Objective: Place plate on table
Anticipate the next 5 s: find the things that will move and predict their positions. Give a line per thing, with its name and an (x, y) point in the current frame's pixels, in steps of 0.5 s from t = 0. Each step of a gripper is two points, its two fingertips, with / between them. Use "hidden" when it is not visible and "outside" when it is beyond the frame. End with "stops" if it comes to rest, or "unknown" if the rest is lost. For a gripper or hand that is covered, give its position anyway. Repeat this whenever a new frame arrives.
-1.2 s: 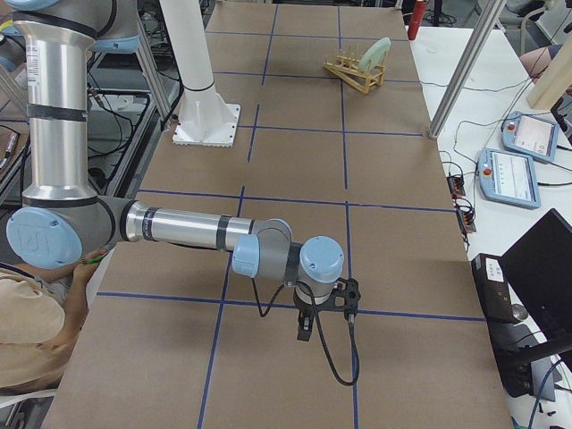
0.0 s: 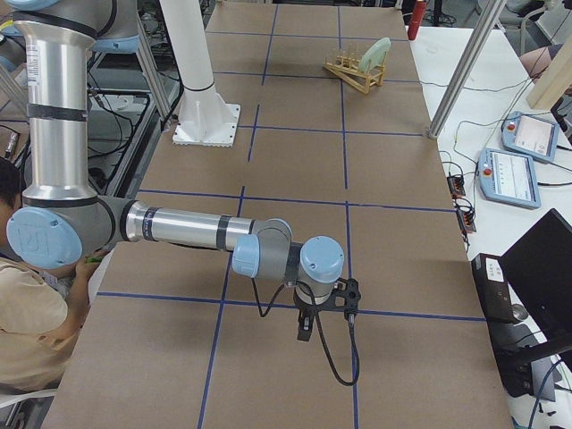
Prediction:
pale green plate: (374, 55) (374, 55) (374, 55) (376, 54) (378, 53) (380, 52) (366, 53) (350, 55) (335, 63) (319, 78) (304, 94)
right gripper: outside outside (371, 21)/(382, 14) (376, 26)/(384, 20) (381, 32)/(387, 27) (387, 38)/(390, 35) (377, 42)/(379, 39) (363, 46)/(365, 43) (348, 57)/(350, 55) (332, 80)/(334, 77) (315, 103)/(317, 100)

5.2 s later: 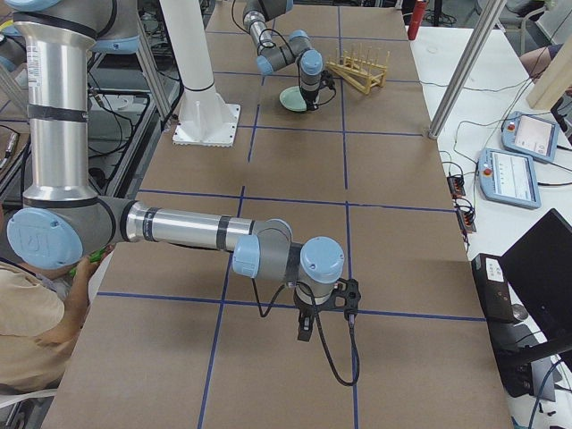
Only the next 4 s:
right gripper: (310, 110)/(312, 107) (340, 72)/(342, 69) (370, 34)/(373, 32) outside outside outside outside outside outside

